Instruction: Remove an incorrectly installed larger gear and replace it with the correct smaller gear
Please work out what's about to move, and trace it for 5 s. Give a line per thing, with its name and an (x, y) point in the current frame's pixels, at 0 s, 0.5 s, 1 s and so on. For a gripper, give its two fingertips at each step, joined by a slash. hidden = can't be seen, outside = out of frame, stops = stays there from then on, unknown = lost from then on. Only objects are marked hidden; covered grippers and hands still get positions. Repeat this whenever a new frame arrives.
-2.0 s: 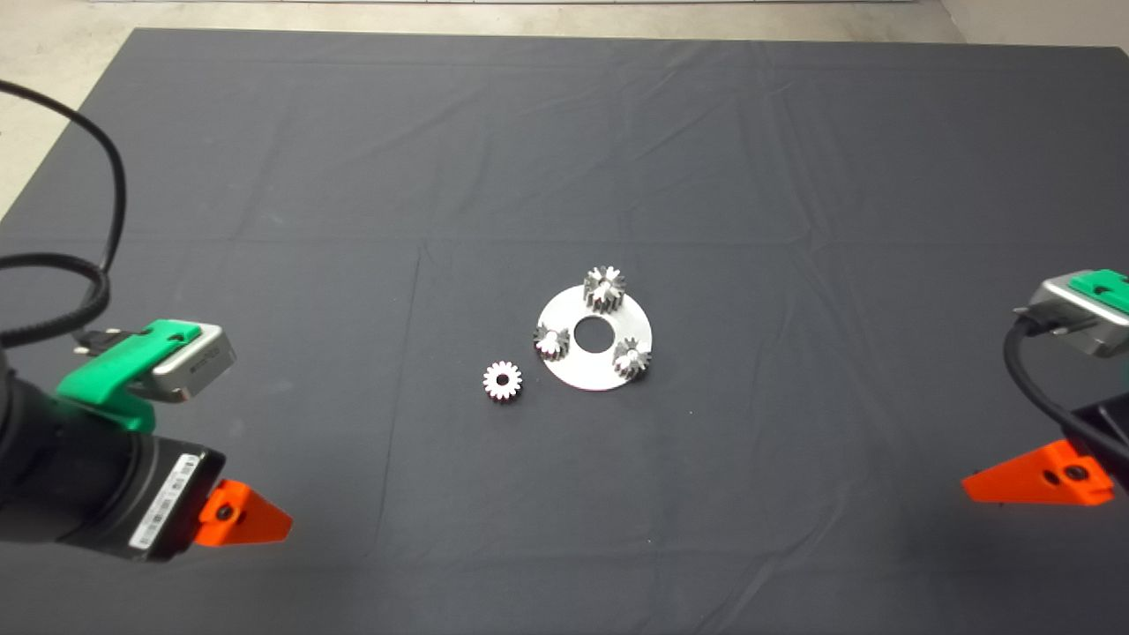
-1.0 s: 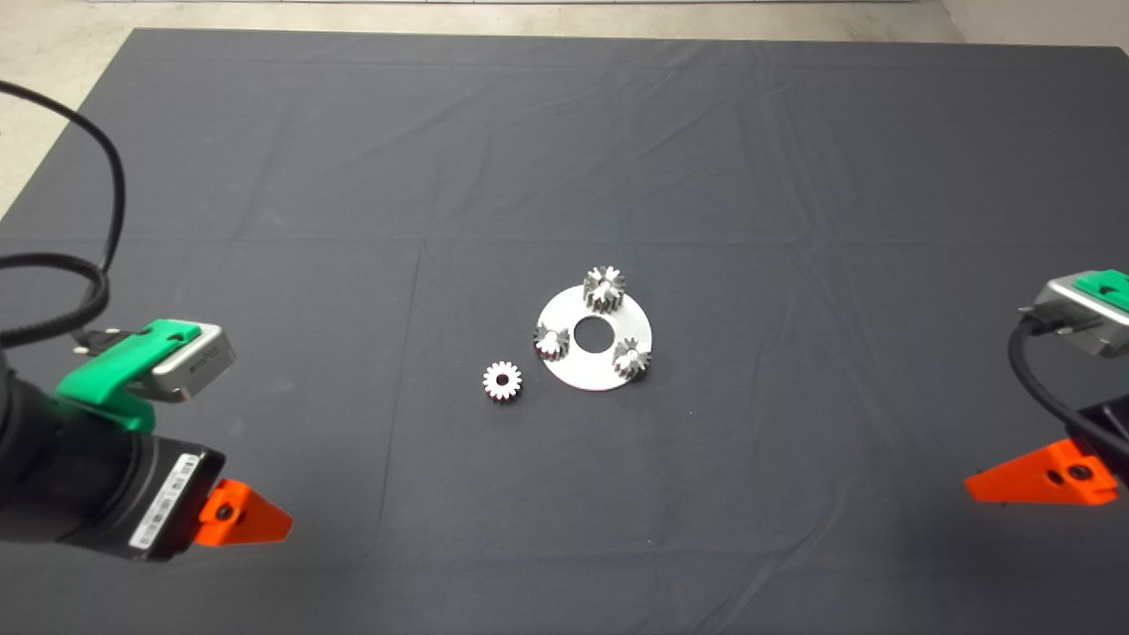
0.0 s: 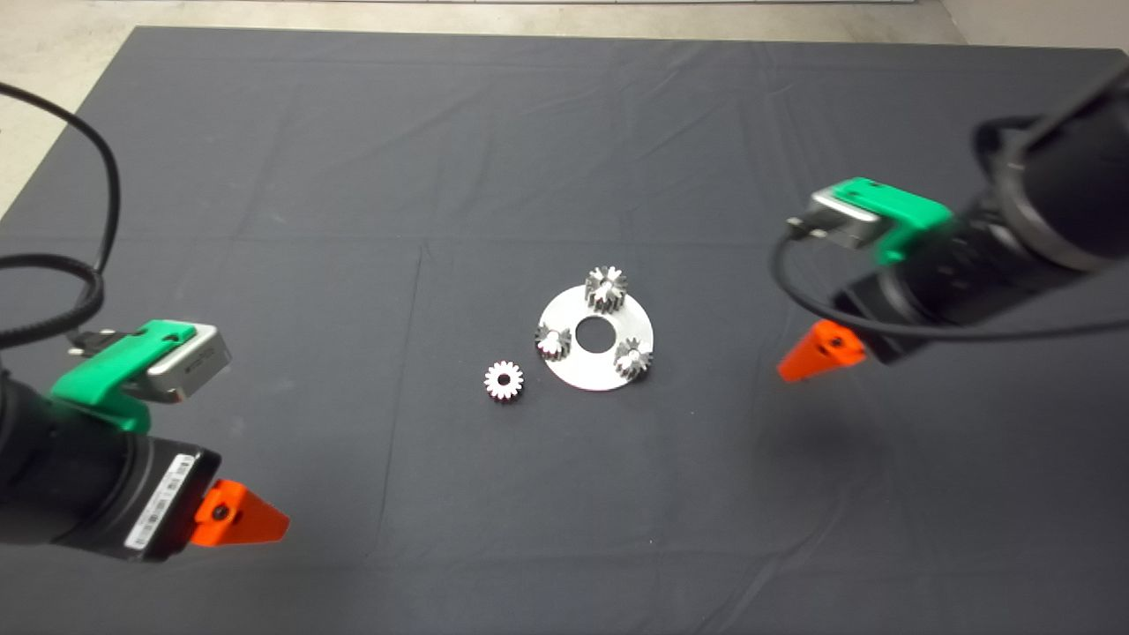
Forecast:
right gripper: (778, 369)/(787, 381) (641, 312)/(649, 319) (590, 296)/(609, 304) (582, 297)/(625, 306) (579, 301)/(625, 308) (576, 306)/(626, 310) (574, 308)/(626, 311) (578, 308)/(624, 304) (581, 307)/(622, 299) stops

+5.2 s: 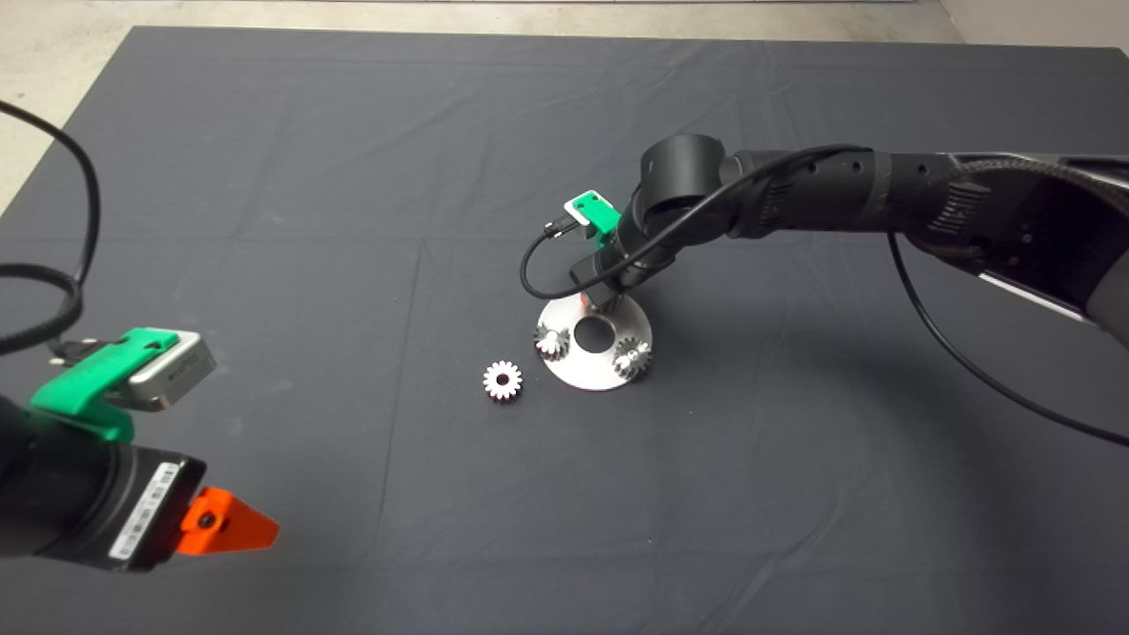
large steel gear: (603, 289) (603, 289) (603, 289) (603, 287) (607, 279) (631, 268) (677, 265) (703, 273) (700, 279) (701, 287) (702, 298)
left gripper: (277, 526)/(270, 545) (279, 526)/(272, 545) (279, 526)/(272, 545) (279, 526)/(272, 545) (279, 526)/(272, 545) (279, 526)/(272, 545) (279, 526)/(272, 545) (279, 526)/(272, 545) (279, 526)/(272, 545) (280, 526)/(273, 545) (291, 502)/(285, 521)
right gripper: (584, 307)/(621, 293) (584, 307)/(621, 293) (583, 307)/(620, 293) (583, 304)/(620, 290) (588, 291)/(625, 279) (611, 278)/(649, 267) (656, 277)/(695, 265) (682, 285)/(720, 273) (680, 291)/(719, 279) (680, 294)/(724, 283) (723, 328)/(763, 323)

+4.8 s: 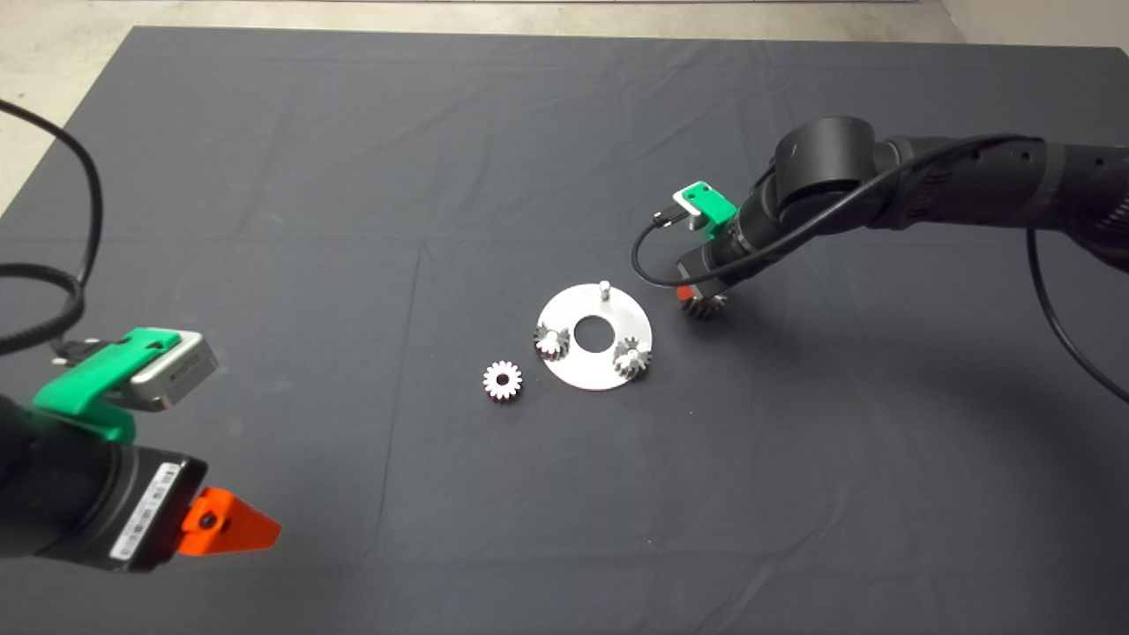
left gripper: (280, 526)/(273, 545) (307, 467)/(302, 485) (333, 408)/(331, 424) (375, 394)/(374, 409) (419, 387)/(419, 401) (453, 391)/(454, 404) (476, 407)/(479, 420) (481, 410)/(503, 424) (465, 396)/(527, 413) (448, 382)/(551, 402) (441, 380)/(553, 400)
right gripper: (681, 298)/(729, 288) (785, 373)/(815, 375) (889, 449)/(902, 463) (915, 452)/(926, 468) (928, 444)/(940, 461) (935, 440)/(947, 457) (934, 440)/(946, 458) (934, 439)/(946, 456) (936, 434)/(948, 451) stops

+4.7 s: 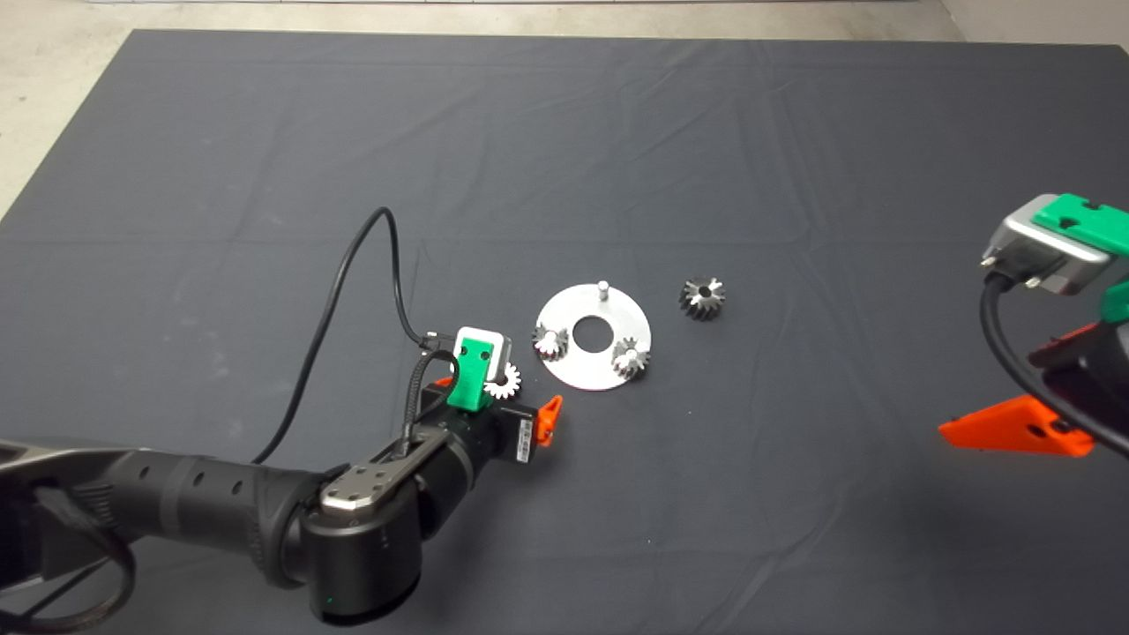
small silver gear: (503, 381) (503, 381) (503, 381) (503, 381) (503, 381) (504, 381) (510, 381) (514, 381) (517, 379) (523, 373) (530, 368)
left gripper: (443, 377)/(559, 399) (440, 381)/(550, 400) (437, 385)/(540, 402) (437, 386)/(537, 402) (447, 381)/(543, 398) (463, 373)/(548, 389) (476, 371)/(545, 388) (491, 374)/(540, 386) (498, 373)/(540, 385) (504, 367)/(546, 380) (511, 362)/(553, 376)

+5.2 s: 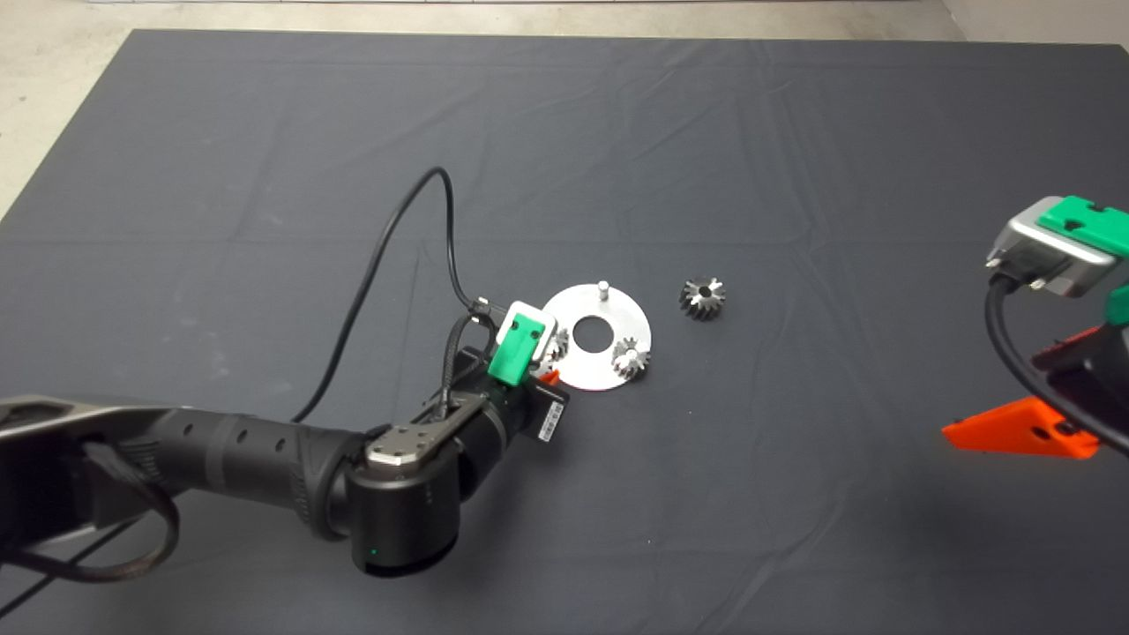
small silver gear: (533, 365) (537, 331) (560, 303) (595, 287) (600, 282) (605, 277) (606, 272) (605, 272) (606, 276) stops
left gripper: (513, 360)/(556, 374) (518, 326)/(560, 340) (540, 297)/(582, 311) (574, 282)/(615, 296) (580, 277)/(620, 291) (586, 271)/(625, 285) (587, 267)/(626, 281) (586, 266)/(624, 280) (587, 270)/(626, 284) stops

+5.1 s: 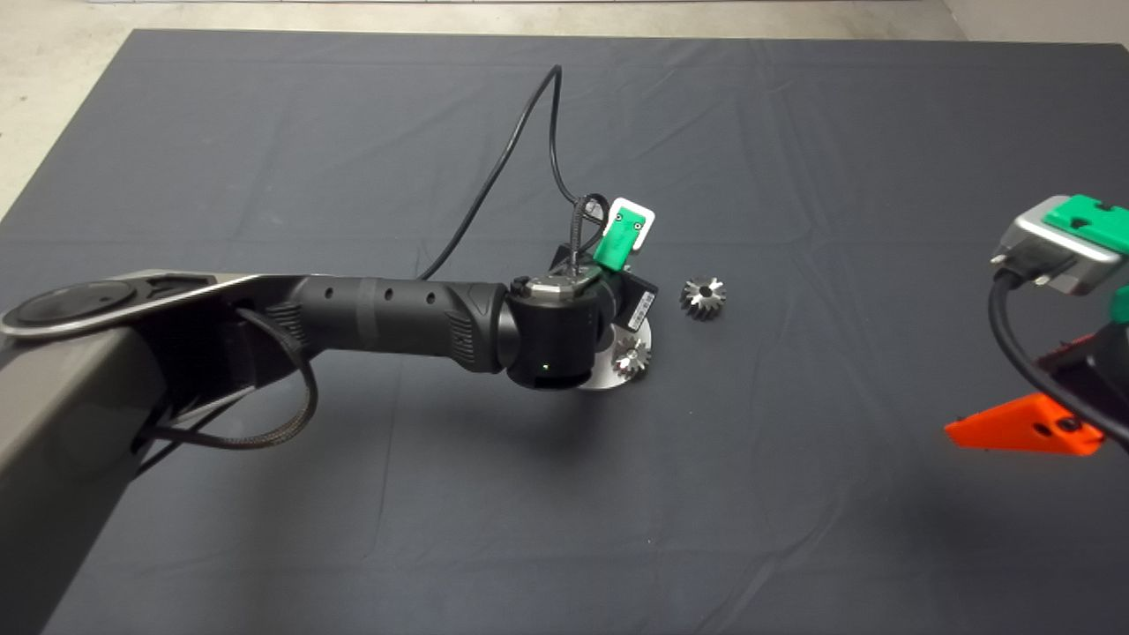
left gripper: (595, 270)/(633, 284) (591, 269)/(630, 283) (589, 268)/(628, 282) (588, 268)/(627, 283) (584, 268)/(623, 285) (589, 272)/(628, 288) (599, 275)/(637, 291) (594, 270)/(633, 285) (589, 264)/(628, 280) (578, 261)/(617, 276) (568, 258)/(607, 273)

